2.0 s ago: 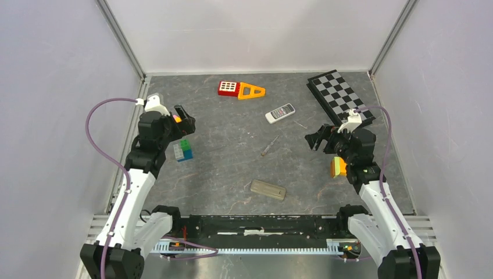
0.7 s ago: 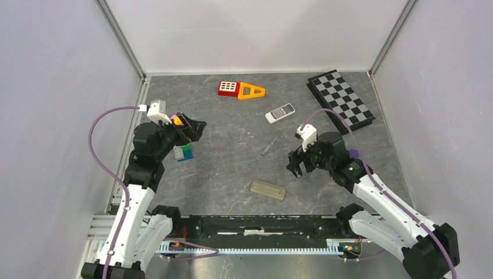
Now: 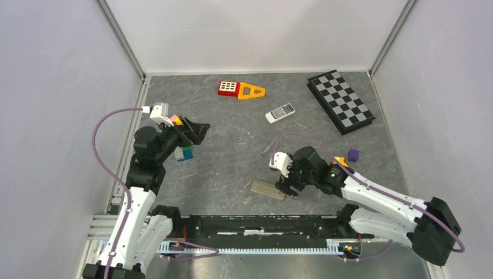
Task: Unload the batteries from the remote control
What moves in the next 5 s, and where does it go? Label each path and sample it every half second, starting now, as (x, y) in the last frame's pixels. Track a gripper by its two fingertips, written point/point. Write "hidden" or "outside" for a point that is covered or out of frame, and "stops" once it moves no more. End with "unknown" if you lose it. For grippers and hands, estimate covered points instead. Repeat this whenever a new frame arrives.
beige remote control: (268, 190) (268, 190) (268, 190) (268, 190) (267, 191) (266, 190) (261, 183) stops
beige battery cover: (273, 190) (273, 190) hidden hidden hidden hidden hidden hidden (267, 182) stops
robot's left gripper: (192, 125)/(208, 124) (191, 125)/(207, 125) (192, 128)/(208, 128) (196, 132)/(212, 132) (214, 150)/(227, 149) (224, 167)/(238, 167) (223, 168)/(238, 166) (223, 167)/(238, 166) (221, 165)/(236, 162) (231, 175)/(244, 174) (237, 180)/(251, 181)
robot's right gripper: (281, 191)/(288, 172) (278, 189)/(287, 169) (273, 196)/(280, 177) (272, 199)/(275, 186) (271, 195)/(272, 184) (271, 194)/(270, 183) (263, 177)/(263, 171) (263, 178)/(263, 160) (270, 167)/(285, 157) (275, 166)/(292, 166) (268, 179)/(281, 179)

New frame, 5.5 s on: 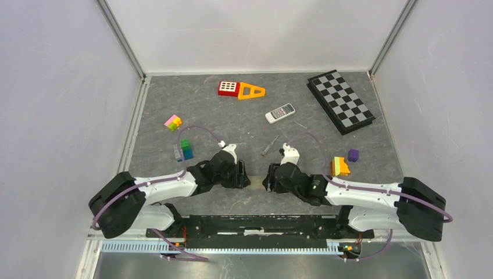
robot's right gripper: (264, 181)/(275, 181) (266, 180)/(275, 180) (264, 180)/(274, 179) (263, 181)/(272, 180) (264, 180)/(272, 180) (264, 180)/(273, 180) (264, 180)/(272, 180) (265, 177)/(272, 177) (272, 167)/(279, 168) (270, 175)/(277, 174) (270, 178)/(277, 176)

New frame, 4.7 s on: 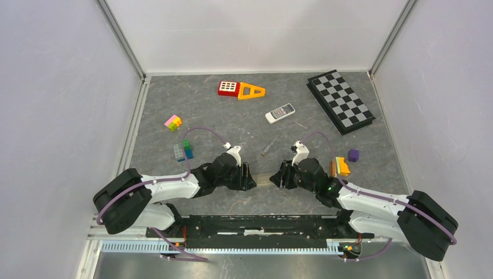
robot's right gripper: (270, 178)/(278, 176) (270, 177)/(275, 176) (274, 176)/(274, 176) (274, 170)/(274, 170) (274, 171)/(277, 171) (272, 175)/(276, 174) (272, 174)/(276, 173) (273, 173)/(273, 173) (274, 166)/(274, 166) (271, 169)/(278, 168) (270, 173)/(275, 173)

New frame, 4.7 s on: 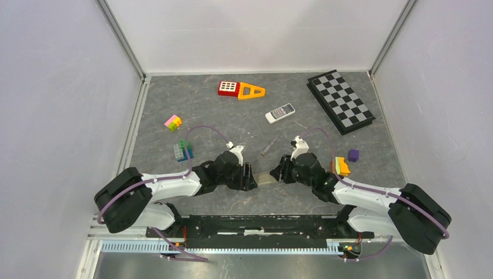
beige battery cover: (268, 177) (268, 177) (266, 173) (263, 166) stops
robot's left gripper: (246, 184)/(256, 185) (246, 184)/(257, 186) (246, 184)/(257, 186) (246, 184)/(257, 187) (242, 184)/(255, 188) (234, 180)/(250, 185) (235, 174)/(253, 179) (239, 162)/(257, 166) (258, 138)/(274, 143) (222, 136)/(241, 137) (208, 138)/(227, 137)
robot's right gripper: (271, 172)/(276, 171) (270, 174)/(273, 173) (270, 167)/(270, 167) (270, 158)/(270, 158) (273, 162)/(276, 162) (270, 177)/(276, 176) (272, 184)/(279, 181) (275, 169)/(288, 169) (281, 165)/(294, 167) (265, 145)/(280, 148) (258, 146)/(274, 148)

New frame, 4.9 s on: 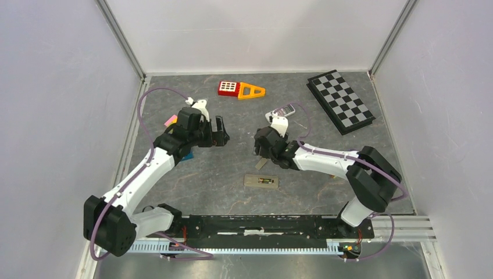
thin clear-handled screwdriver: hidden hidden hidden hidden hidden hidden (270, 156) (258, 162) (254, 170) (254, 175) (253, 176)
robot's left gripper: (209, 138)/(228, 137) (202, 140)/(222, 137) (201, 142)/(221, 139) (201, 143)/(221, 140) (207, 147)/(226, 145) (210, 148)/(228, 146) (212, 148)/(230, 146) (228, 145)/(242, 143) (236, 150)/(244, 158) (241, 164)/(241, 171) (243, 168)/(244, 174)
robot's right gripper: (258, 146)/(273, 148) (261, 147)/(273, 148) (267, 149)/(274, 150) (279, 151)/(281, 151) (284, 160)/(285, 159) (281, 160)/(285, 157) (282, 160)/(282, 160) (263, 168)/(263, 168) (264, 175)/(264, 175) (265, 181)/(265, 181) (264, 180)/(264, 180)

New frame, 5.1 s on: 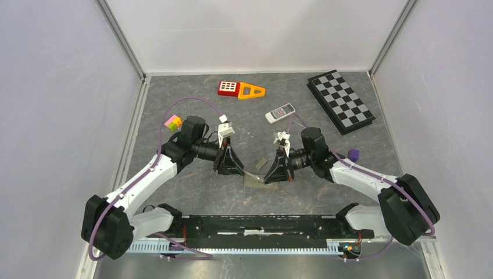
thin clear-handled screwdriver: (253, 176) (253, 176) (253, 176) (253, 177) (253, 178) (253, 179) (253, 178) (258, 172) (262, 160) (263, 154) (265, 154)
robot's left gripper: (244, 167)/(244, 173) (245, 167)/(246, 171) (246, 172)/(246, 174) (244, 171)/(245, 176) (246, 173)/(246, 175) (246, 173)/(246, 176) (246, 174)/(246, 174) (247, 169)/(247, 169) (253, 158)/(253, 158) (255, 152)/(255, 152) (257, 152)/(257, 152)
robot's right gripper: (264, 180)/(264, 180) (264, 180)/(264, 180) (264, 180)/(264, 180) (264, 180)/(264, 180) (264, 182)/(264, 182) (263, 183)/(263, 183) (263, 182)/(263, 182) (261, 173)/(264, 159) (277, 144)/(290, 135) (272, 154)/(278, 145) (271, 157)/(273, 150)

